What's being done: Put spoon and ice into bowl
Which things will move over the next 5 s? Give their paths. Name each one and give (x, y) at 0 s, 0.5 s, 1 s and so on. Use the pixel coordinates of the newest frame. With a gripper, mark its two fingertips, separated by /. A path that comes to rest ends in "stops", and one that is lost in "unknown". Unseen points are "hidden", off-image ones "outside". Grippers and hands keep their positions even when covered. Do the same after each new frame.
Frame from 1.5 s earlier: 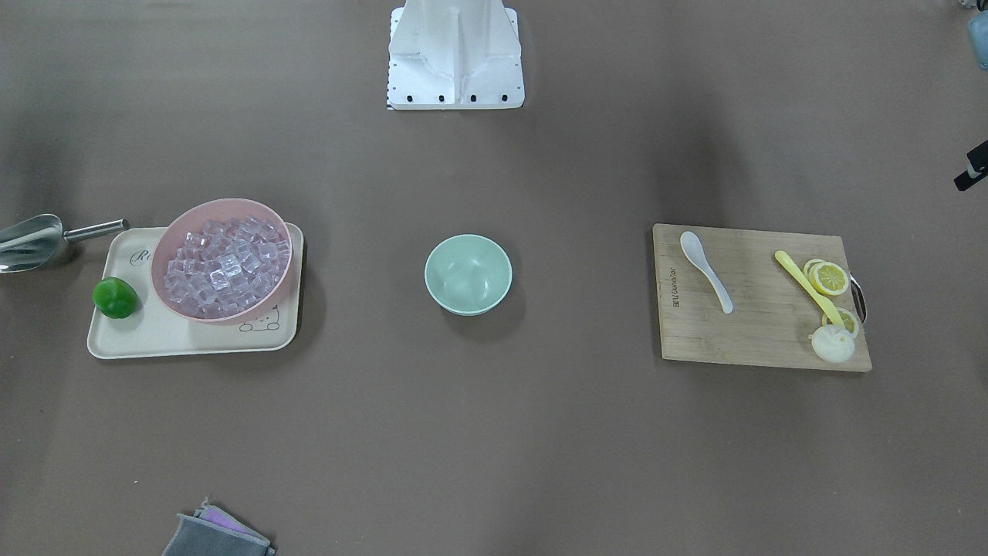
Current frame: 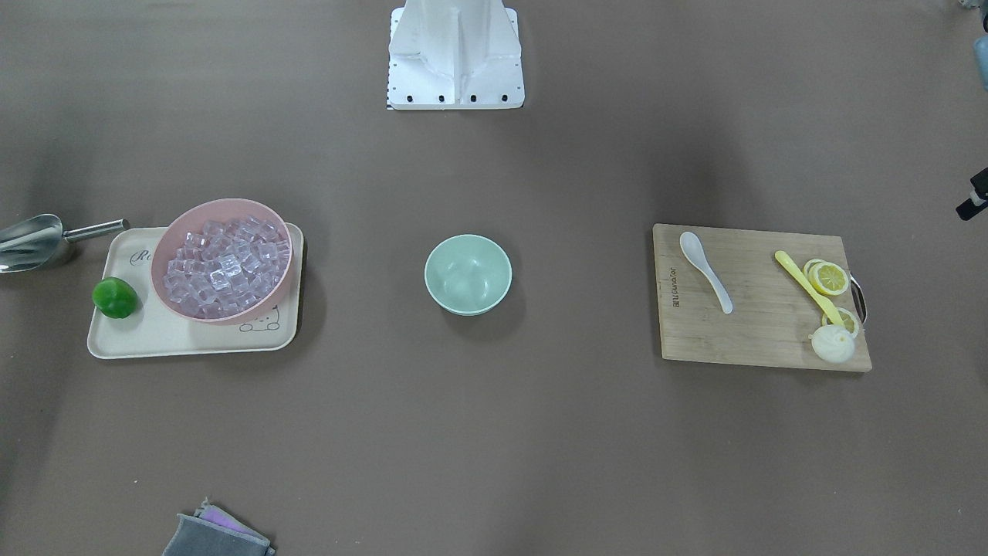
white ceramic spoon: (706, 270) (706, 270) (706, 270) (700, 271) (687, 272) (675, 273) (588, 274) (500, 275) (475, 281) (471, 288) (468, 296)
robot's left gripper: outside/(962, 218) (941, 260)/(892, 260) (795, 279)/(749, 285) (728, 272)/(687, 278) (720, 278)/(694, 283) (678, 284)/(669, 285) (565, 276)/(556, 277) (492, 280)/(483, 280) (471, 294)/(461, 294) (485, 295)/(450, 297) (497, 293)/(443, 295)
robot's right gripper: outside outside (158, 250)/(93, 268) (236, 253)/(179, 272) (257, 259)/(201, 278) (260, 266)/(205, 284) (260, 274)/(208, 291) (237, 268)/(187, 282) (242, 263)/(195, 276) (246, 260)/(208, 272) (238, 263)/(222, 268)

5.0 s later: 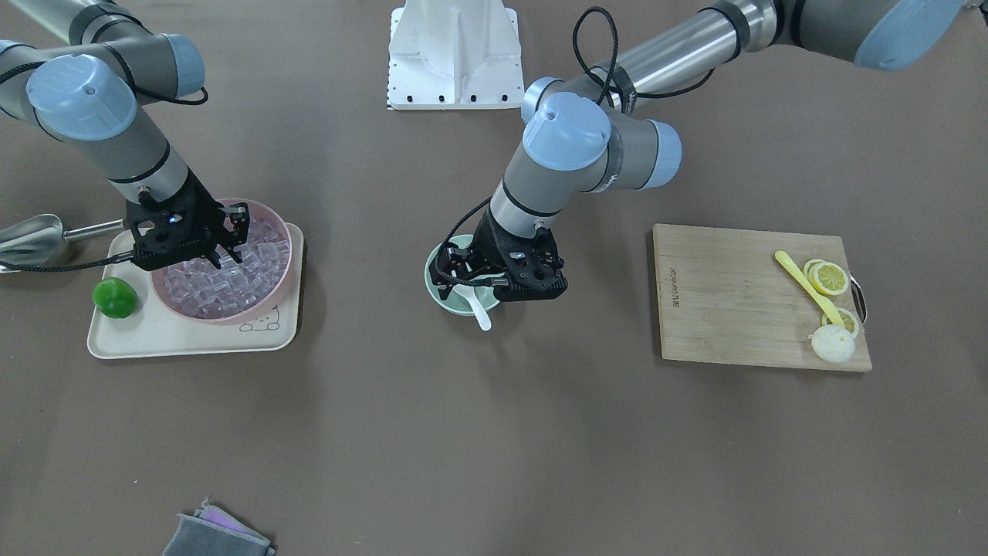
clear ice cube: (229, 263) (310, 265) (392, 268) (474, 270) (480, 279) (480, 289) stops
robot's left gripper: (498, 293)/(443, 295) (539, 285)/(483, 285) (694, 269)/(642, 262) (784, 270)/(733, 262) (800, 279)/(750, 276) (850, 280)/(799, 273) (953, 255)/(897, 243) (965, 228)/(912, 218) (962, 223)/(910, 213) (975, 217)/(923, 209) outside/(947, 208)
robot's right gripper: (238, 263)/(222, 268) (270, 257)/(254, 263) (414, 237)/(399, 241) (486, 248)/(471, 252) (428, 258)/(372, 271) (178, 276)/(107, 296) (4, 271)/outside outside outside outside outside

